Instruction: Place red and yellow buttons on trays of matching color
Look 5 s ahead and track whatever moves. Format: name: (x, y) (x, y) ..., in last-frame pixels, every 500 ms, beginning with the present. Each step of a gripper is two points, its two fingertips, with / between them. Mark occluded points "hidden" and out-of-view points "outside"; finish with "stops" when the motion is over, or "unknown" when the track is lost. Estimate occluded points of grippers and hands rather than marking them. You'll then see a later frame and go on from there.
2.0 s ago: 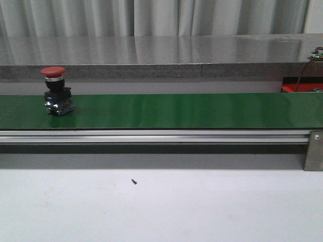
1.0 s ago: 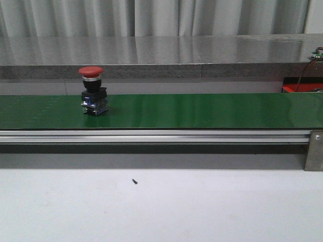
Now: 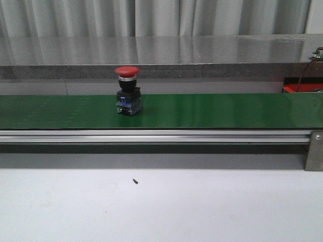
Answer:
red mushroom push button: (128, 91) (143, 91) (161, 91) (178, 91) (197, 90) (214, 90) (230, 90) (248, 90) (264, 90) (294, 57) hidden
red push button with yellow tab: hidden hidden hidden (1, 99) (3, 93) (14, 90) (27, 90) (43, 90) (59, 90) (76, 90) (93, 90)
robot's right gripper: outside outside outside outside outside outside outside (263, 55)/(296, 60) (257, 86)/(279, 87) (281, 55)/(297, 57) outside

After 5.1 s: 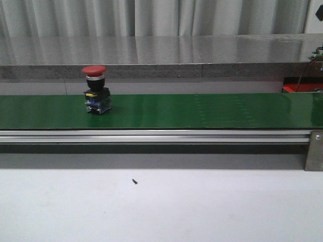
red push button with yellow tab: (96, 90) (113, 90) (130, 90) (147, 90) (166, 90) (184, 89) (202, 89) (220, 85) (250, 66) (297, 41) hidden
robot's right gripper: outside outside (322, 94)/outside outside (314, 20)/outside (260, 51)/(290, 51) (205, 61)/(233, 58) (199, 90)/(224, 86) (216, 80)/(231, 78) outside outside

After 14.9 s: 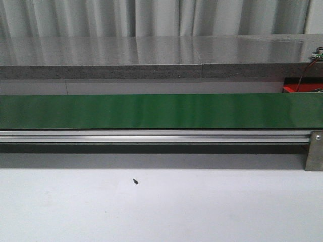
yellow mushroom push button: hidden hidden hidden hidden hidden hidden (1, 100) (5, 92) (18, 92) (38, 92) (52, 92)

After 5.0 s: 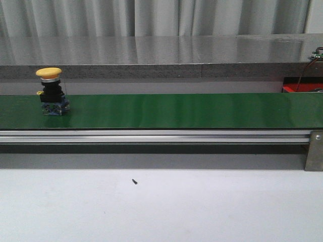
yellow mushroom push button: (52, 92) (69, 91) (86, 91) (103, 91) (120, 91) (136, 91) (154, 91) (171, 91) (187, 91) (205, 91) (216, 90)

